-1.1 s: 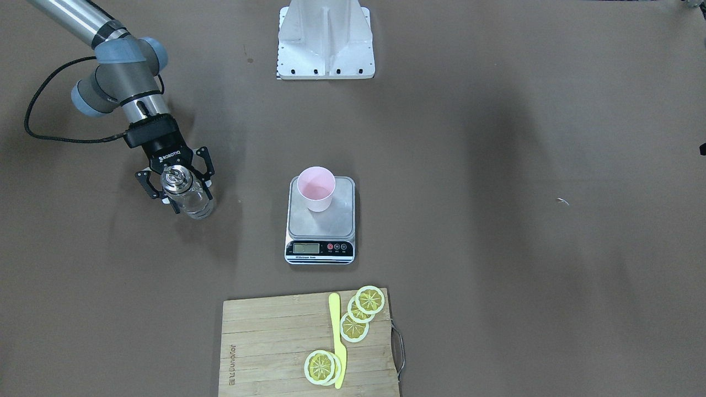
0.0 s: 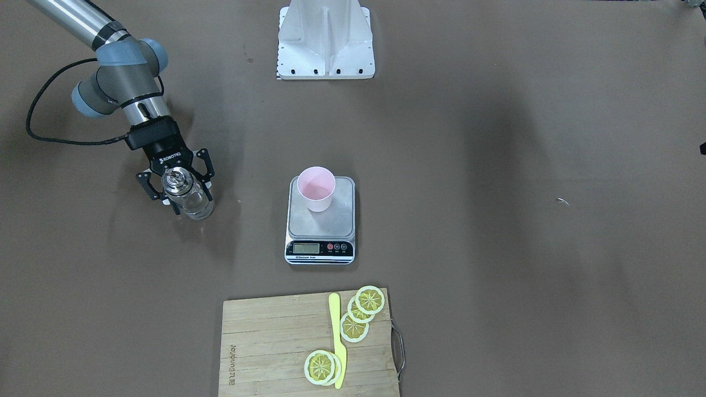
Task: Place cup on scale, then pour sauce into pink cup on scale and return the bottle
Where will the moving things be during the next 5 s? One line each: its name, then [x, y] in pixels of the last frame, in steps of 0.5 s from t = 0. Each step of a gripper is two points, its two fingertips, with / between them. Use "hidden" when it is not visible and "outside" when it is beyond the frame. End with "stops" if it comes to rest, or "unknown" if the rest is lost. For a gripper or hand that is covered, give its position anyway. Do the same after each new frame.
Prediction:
robot's right gripper: [210, 203]/[181, 215] [212, 202]/[180, 215] [215, 195]/[174, 212] [209, 194]/[169, 211] [212, 191]/[172, 207] [211, 185]/[171, 202] [202, 177]/[163, 193] [198, 166]/[160, 182] [180, 155]/[142, 172] [158, 151]/[119, 168] [105, 169]/[62, 185]

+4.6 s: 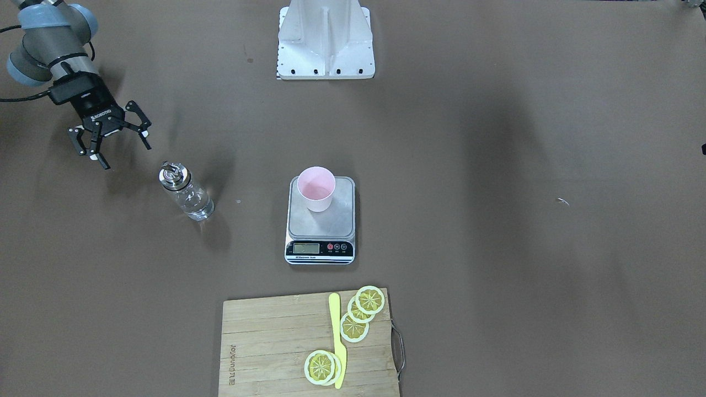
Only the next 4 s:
robot's left gripper: outside/[705, 152] outside/[704, 152] outside/[705, 152] outside outside outside outside outside outside
robot's right gripper: [146, 152]/[107, 169] [89, 177]/[44, 192] [23, 215]/outside outside outside outside outside outside outside

